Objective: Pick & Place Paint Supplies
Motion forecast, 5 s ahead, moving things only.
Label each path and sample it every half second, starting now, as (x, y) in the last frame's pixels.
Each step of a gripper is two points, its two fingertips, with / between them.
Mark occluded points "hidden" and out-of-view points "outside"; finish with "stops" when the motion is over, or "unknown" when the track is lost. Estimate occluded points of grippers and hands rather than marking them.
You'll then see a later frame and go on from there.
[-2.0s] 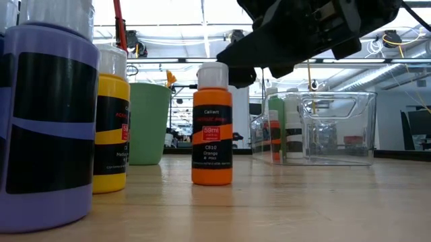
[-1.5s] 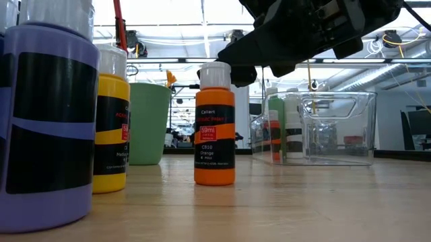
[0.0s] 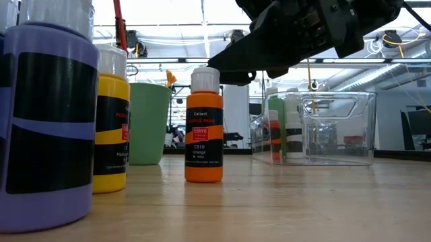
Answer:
right gripper: (208, 63)/(205, 77) (208, 63)/(205, 77) (200, 40)/(193, 60) (191, 22)/(182, 47) (179, 25)/(175, 51) (168, 28)/(168, 54) (187, 34)/(182, 56) (228, 42)/(210, 56) (268, 49)/(238, 56) stops

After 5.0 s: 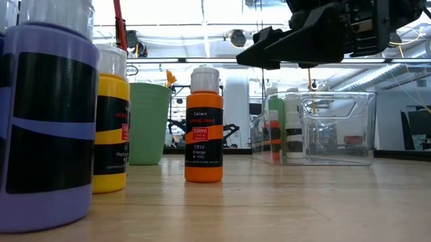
right gripper: (265, 51)/(237, 58) (267, 56)/(238, 62) (269, 61)/(239, 66) (270, 64)/(239, 68) (261, 43)/(234, 51) (241, 8)/(224, 23) (232, 0)/(221, 20) (236, 8)/(221, 30) (231, 11)/(218, 34) (219, 20)/(205, 40) (202, 53)/(192, 72)

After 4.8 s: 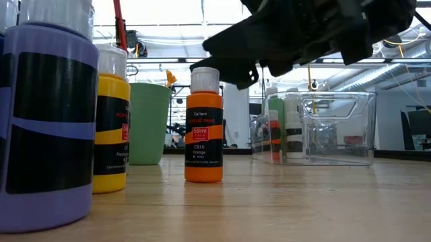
orange paint bottle: (204, 125) (204, 125) (206, 105) (238, 26) (303, 81) (316, 124) (316, 135) stops
right gripper: (203, 45)/(190, 67) (200, 65)/(195, 78) (198, 81)/(199, 87) outside (300, 58)/(300, 60) (311, 104)/(312, 105) (310, 113)/(312, 113) (310, 99)/(308, 102) (308, 73)/(303, 81) (306, 48)/(298, 61) (232, 31)/(229, 48)

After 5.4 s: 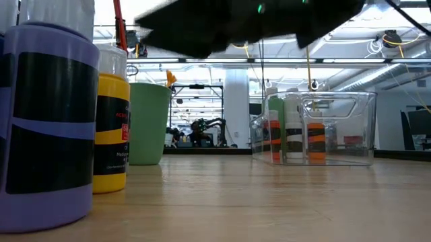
right gripper: (135, 22)/(141, 42) (128, 33)/(133, 54) (171, 0)/(164, 20) (291, 26)/(289, 37) (317, 60)/(317, 62) (318, 51)/(318, 53) (318, 46)/(318, 48) (318, 49)/(318, 51) stops

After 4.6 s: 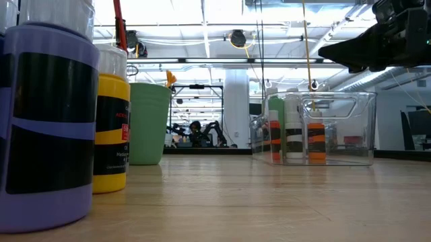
dark green paint bottle: hidden hidden hidden hidden hidden (138, 39) (256, 5) (293, 108) (293, 117) (292, 125) (292, 134)
left gripper: outside outside outside outside outside (119, 21)/(123, 22) outside (291, 88)/(301, 83) (277, 83)/(288, 76) (264, 78)/(276, 69) (251, 73)/(263, 62)

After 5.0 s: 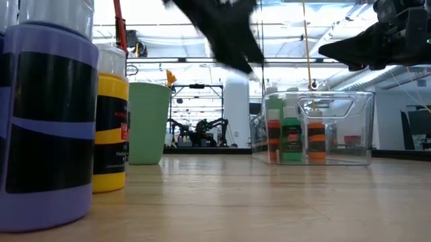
right gripper: (319, 49)/(319, 51) (318, 51)/(318, 53) (314, 45)/(313, 47) (294, 19)/(292, 22) (135, 0)/(152, 0) (118, 0)/(133, 1) (89, 0)/(101, 3) (74, 3)/(86, 11) (87, 21)/(94, 28) (97, 28)/(101, 35) (96, 28)/(101, 35)
left gripper: (251, 73)/(263, 62) outside (98, 24)/(104, 20) outside outside outside outside outside outside outside outside

